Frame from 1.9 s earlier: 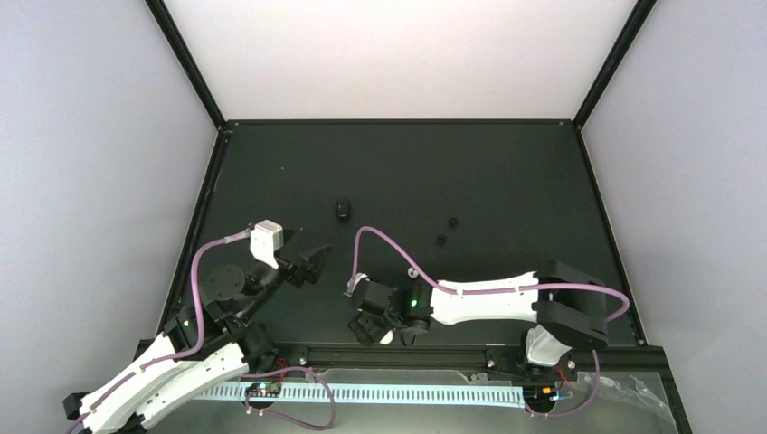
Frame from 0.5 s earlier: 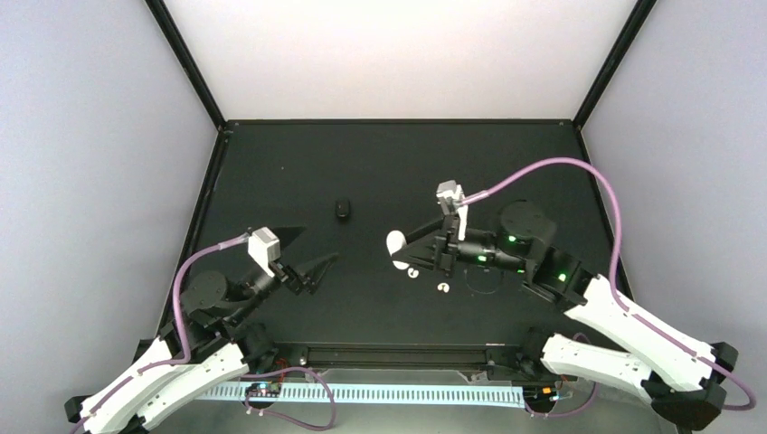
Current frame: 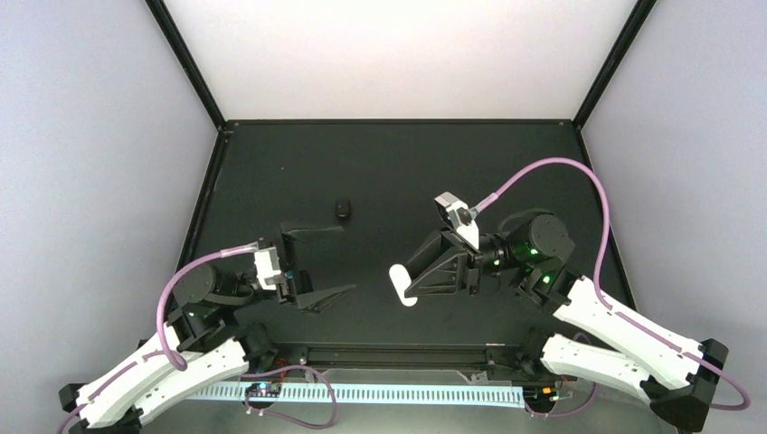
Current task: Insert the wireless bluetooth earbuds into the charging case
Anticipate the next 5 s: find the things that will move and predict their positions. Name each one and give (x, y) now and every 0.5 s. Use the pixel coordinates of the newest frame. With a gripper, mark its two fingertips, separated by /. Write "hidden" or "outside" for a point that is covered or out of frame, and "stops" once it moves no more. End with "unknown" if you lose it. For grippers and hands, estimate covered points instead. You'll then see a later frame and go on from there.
white charging case: (404, 284) (404, 287) (406, 262) (409, 234) (409, 247) (399, 244) stops
left gripper: (344, 228)/(357, 285) (363, 239)/(370, 307) (359, 242)/(370, 305) (324, 228)/(350, 277) (300, 222)/(334, 255) (294, 222)/(330, 251) (294, 222)/(331, 251) (296, 222)/(333, 252) (301, 223)/(338, 252) stops
right gripper: (400, 275)/(405, 295) (400, 276)/(406, 296) (402, 253)/(404, 269) (407, 228)/(405, 236) (405, 239)/(414, 253) (393, 237)/(404, 252) (388, 236)/(403, 254) (381, 233)/(405, 253) (381, 250)/(400, 244) (385, 250)/(399, 243) (387, 245)/(400, 240)

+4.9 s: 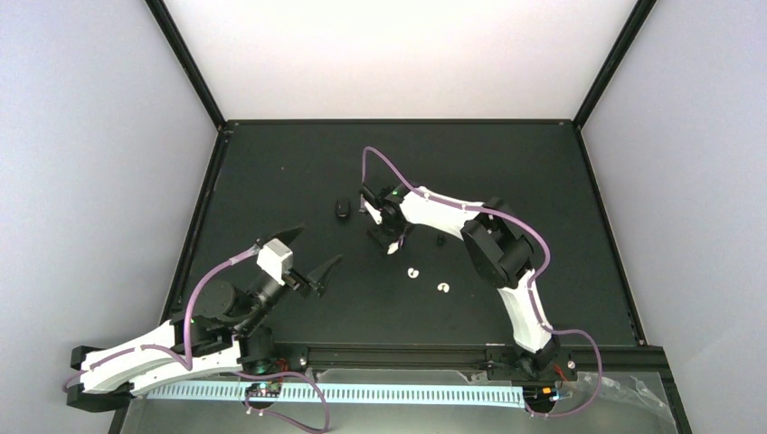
white charging case: (394, 245) (405, 228) (420, 187) (435, 188) (440, 191) (440, 190) (438, 189) (437, 188) (435, 187) stops
left gripper: (304, 224)/(343, 254) (306, 224)/(344, 252) (340, 206)/(377, 232) (391, 192)/(425, 218) (420, 181)/(448, 204) (426, 183)/(444, 200) (430, 184)/(442, 197) (432, 185)/(441, 196) stops
right gripper: (386, 248)/(399, 242) (394, 228)/(407, 225) (414, 176)/(415, 185) (430, 173)/(434, 188) (435, 175)/(442, 193) (435, 173)/(443, 192) (435, 173)/(443, 193) (433, 173)/(443, 195) (432, 171)/(443, 195) stops

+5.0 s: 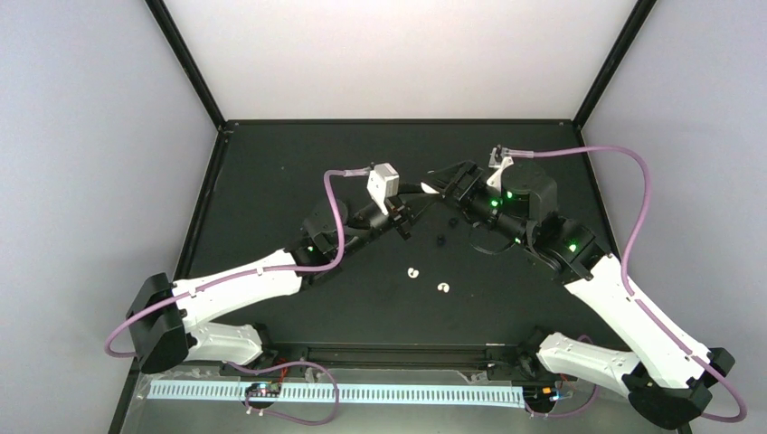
white charging case: (431, 188) (418, 207) (405, 225) (405, 235) (407, 244) (407, 246) (406, 247) (405, 247) (404, 248) (412, 245) (431, 241)
left gripper: (428, 186)/(436, 195) (416, 205)/(423, 217) (403, 224)/(409, 239) (402, 233)/(408, 249) (404, 241)/(410, 258) (403, 243)/(409, 260) (401, 245)/(406, 262) (399, 246)/(405, 263) (398, 246)/(404, 264) (401, 240)/(406, 264) (409, 225)/(412, 263)
right gripper: (427, 171)/(440, 199) (437, 183)/(431, 216) (448, 195)/(423, 232) (444, 203)/(419, 241) (437, 211)/(417, 248) (439, 214)/(420, 248) (443, 216)/(426, 245) (427, 225)/(420, 246) (414, 230)/(412, 244) (420, 231)/(417, 241) (440, 227)/(436, 237)

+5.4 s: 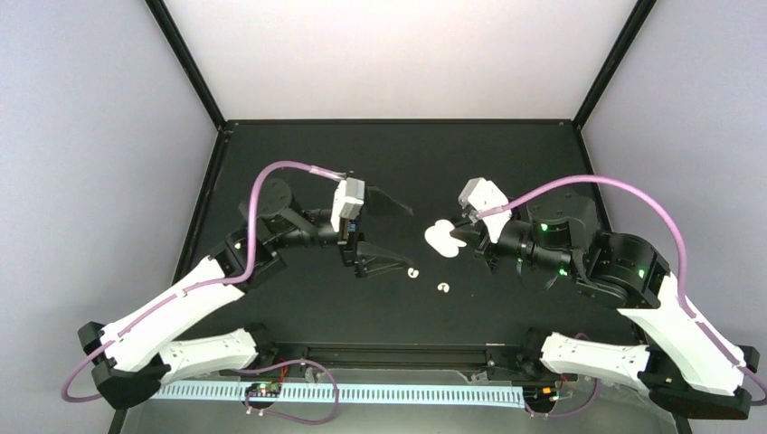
white charging case: (445, 239) (441, 243) (436, 248) (435, 249) (436, 250) (430, 251) (422, 252) (405, 254) (381, 256) (385, 269) (386, 268)
left gripper: (415, 213)/(416, 263) (424, 231)/(422, 271) (430, 241)/(431, 268) (430, 242)/(434, 264) (430, 243)/(435, 265) (425, 245)/(430, 266) (417, 247)/(424, 267) (400, 248)/(408, 267) (378, 252)/(387, 266) (381, 263)/(391, 279) (382, 263)/(392, 280)
right gripper: (454, 224)/(449, 234) (450, 229)/(446, 239) (445, 236)/(440, 244) (443, 237)/(439, 244) (444, 237)/(439, 245) (441, 232)/(434, 251) (437, 224)/(425, 257) (450, 218)/(430, 252) (433, 236)/(417, 263) (402, 240)/(394, 271) (394, 258)/(393, 277)

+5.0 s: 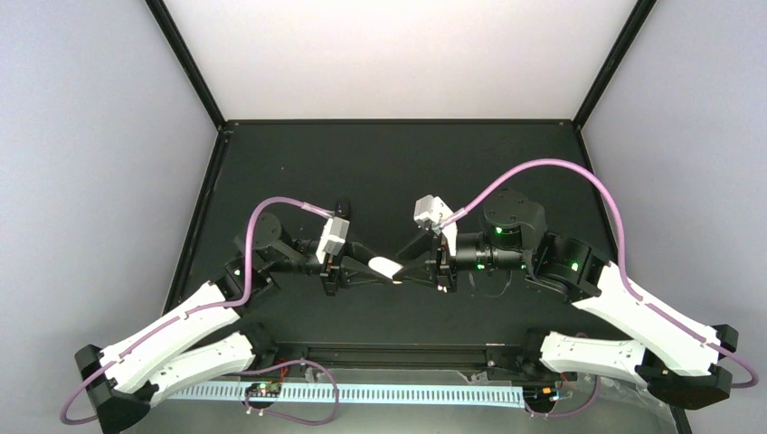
white charging case: (386, 269) (386, 267) (386, 264) (387, 262) (388, 260) (387, 263) (387, 263) (387, 263) (377, 259) (368, 260) (359, 267)
left gripper: (382, 263)/(392, 281) (382, 262)/(392, 280) (382, 260)/(392, 277) (383, 256)/(393, 275) (383, 255)/(393, 274) (383, 257)/(394, 276) (382, 259)/(393, 278) (381, 260)/(391, 279) (373, 258)/(383, 275) (365, 260)/(374, 276) (358, 267)/(366, 281)
right gripper: (394, 258)/(393, 277) (395, 260)/(392, 276) (396, 258)/(393, 274) (398, 255)/(394, 271) (399, 249)/(394, 273) (398, 237)/(390, 269) (401, 230)/(390, 262) (406, 226)/(393, 256) (435, 224)/(416, 247) (448, 240)/(431, 260) (445, 270)/(438, 289)

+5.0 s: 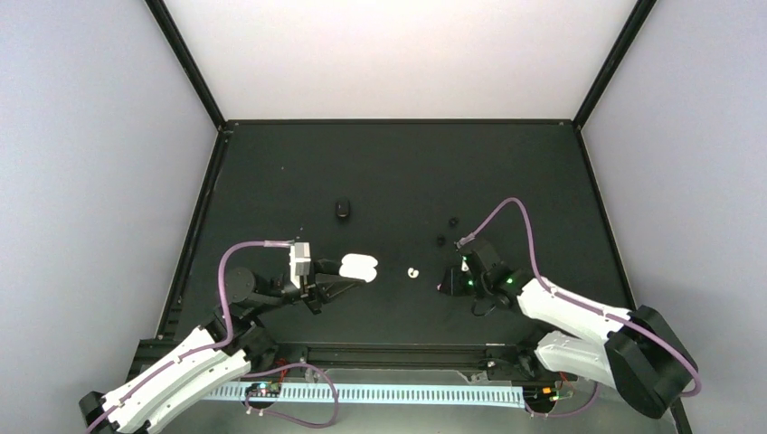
white charging case: (358, 267) (360, 267) (360, 267) (360, 267) (360, 268) (360, 268) (364, 269) (379, 270) (392, 271) (390, 275) (388, 278)
white earbud: (443, 288) (443, 288) (442, 289) (442, 289) (441, 287) (440, 285) (440, 281) (444, 267) (447, 258) (446, 261) (445, 265)
left gripper: (357, 267)/(366, 282) (357, 267)/(367, 282) (357, 267)/(367, 282) (357, 267)/(367, 282) (358, 268)/(367, 282) (359, 268)/(368, 283) (362, 269)/(371, 283) (375, 269)/(384, 285) (386, 269)/(394, 287) (388, 271)/(393, 287) (391, 273)/(392, 287)
right gripper: (445, 272)/(439, 291) (440, 277)/(440, 291) (436, 281)/(443, 289) (440, 270)/(446, 279) (440, 273)/(444, 282) (441, 276)/(443, 284) (442, 275)/(443, 283) (447, 262)/(449, 269) (452, 252)/(452, 258) (450, 255)/(450, 262) (448, 259)/(448, 266)

